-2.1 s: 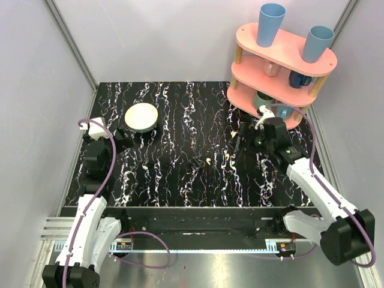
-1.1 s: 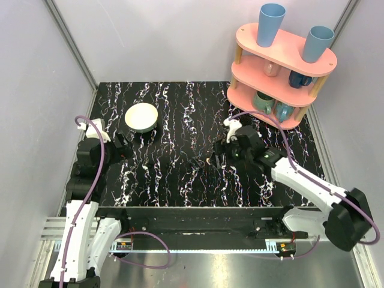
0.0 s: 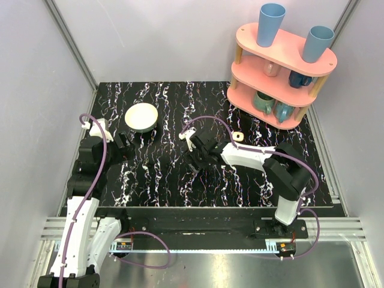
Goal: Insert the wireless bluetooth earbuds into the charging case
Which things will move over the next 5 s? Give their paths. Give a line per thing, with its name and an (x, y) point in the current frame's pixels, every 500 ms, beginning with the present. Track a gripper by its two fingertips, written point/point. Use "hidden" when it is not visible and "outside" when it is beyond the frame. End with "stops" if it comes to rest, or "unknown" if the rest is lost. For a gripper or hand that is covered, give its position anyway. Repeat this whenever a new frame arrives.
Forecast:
black charging case: (194, 163) (194, 163) (193, 162) (191, 159) hidden hidden hidden hidden hidden hidden (181, 155)
left gripper: (133, 153)/(122, 135) (132, 152)/(122, 134) (136, 153)/(126, 135) (152, 155)/(143, 141) (169, 160)/(165, 155) (177, 160)/(175, 157) (181, 159)/(179, 156) stops
right gripper: (196, 172)/(187, 158) (197, 171)/(188, 160) (197, 170)/(188, 158) (194, 166)/(186, 155) (191, 166)/(188, 157) (189, 166)/(187, 158) (187, 166)/(185, 158) (186, 165)/(184, 156) (185, 166)/(184, 155) (185, 170)/(184, 154) (185, 173)/(185, 153)

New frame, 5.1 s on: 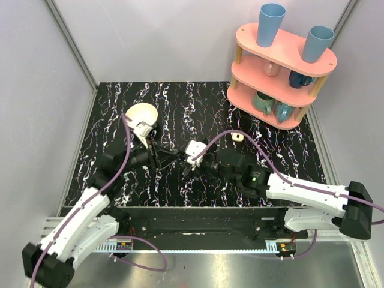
black charging case: (181, 155) (172, 148) (169, 145) (167, 146) (164, 146) (164, 146) (163, 146) stops
left gripper: (181, 158)/(179, 153) (173, 152)/(170, 147) (169, 150)/(167, 145) (169, 151)/(166, 146) (167, 150)/(164, 145) (169, 152)/(162, 144) (171, 154)/(161, 142) (169, 152)/(162, 145) stops
right gripper: (185, 174)/(185, 152) (185, 149)/(184, 141) (175, 142)/(173, 138) (170, 145)/(169, 140) (168, 145)/(167, 140) (168, 145)/(167, 141) (167, 145)/(167, 141) stops

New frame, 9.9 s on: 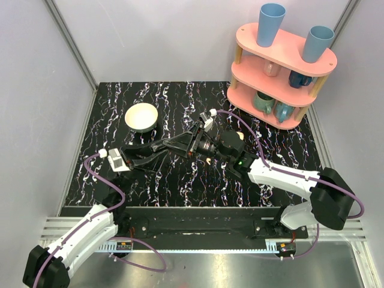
black charging case: (158, 146) (158, 146) (158, 145) (158, 148) (160, 151) (159, 152) (159, 154) (159, 154) stops
left gripper: (167, 151)/(159, 143) (166, 150)/(159, 143) (164, 149)/(158, 144) (164, 152)/(158, 147) (164, 155)/(159, 149) (165, 156)/(159, 151) (165, 158)/(158, 152) (165, 158)/(158, 153) (165, 158)/(158, 153) stops
right gripper: (163, 145)/(163, 141) (167, 145)/(167, 142) (172, 145)/(172, 142) (170, 150)/(170, 147) (165, 160)/(165, 156) (164, 158)/(164, 155) (164, 156)/(163, 153) (163, 156)/(163, 153) (163, 156)/(162, 153) (161, 155)/(161, 152) (160, 154)/(159, 151)

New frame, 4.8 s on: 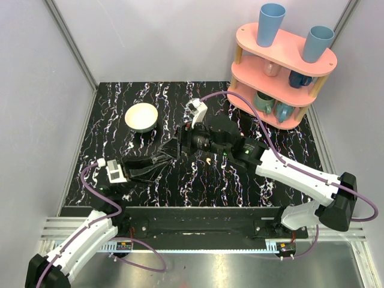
black charging case: (160, 158) (157, 155) (155, 154) (155, 156) (155, 157) (153, 154) (148, 151) (142, 153) stops
left gripper: (167, 161)/(160, 157) (162, 160)/(156, 154) (161, 160)/(155, 154) (163, 162)/(155, 156) (164, 164)/(156, 158) (161, 160)/(153, 155) (155, 158)/(147, 153) (149, 159)/(140, 154) stops
right gripper: (160, 152)/(159, 149) (160, 158)/(159, 155) (160, 158)/(159, 155) (159, 156)/(158, 153) (158, 154)/(157, 151) (167, 146)/(166, 143) (186, 136)/(184, 131) (184, 142)/(183, 138) (174, 150)/(173, 144) (169, 158)/(168, 152) (165, 164)/(164, 158)

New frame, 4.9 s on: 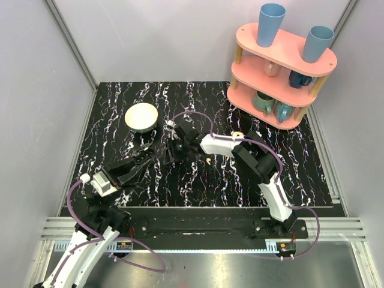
right gripper: (166, 164)/(164, 158) (165, 165)/(163, 159) (164, 168)/(163, 162) (165, 170)/(164, 164) (180, 179)/(179, 175) (182, 174)/(180, 170) (183, 187)/(179, 182) (184, 195)/(178, 187) (183, 193)/(178, 186) (182, 192)/(178, 185) (183, 190)/(179, 185)

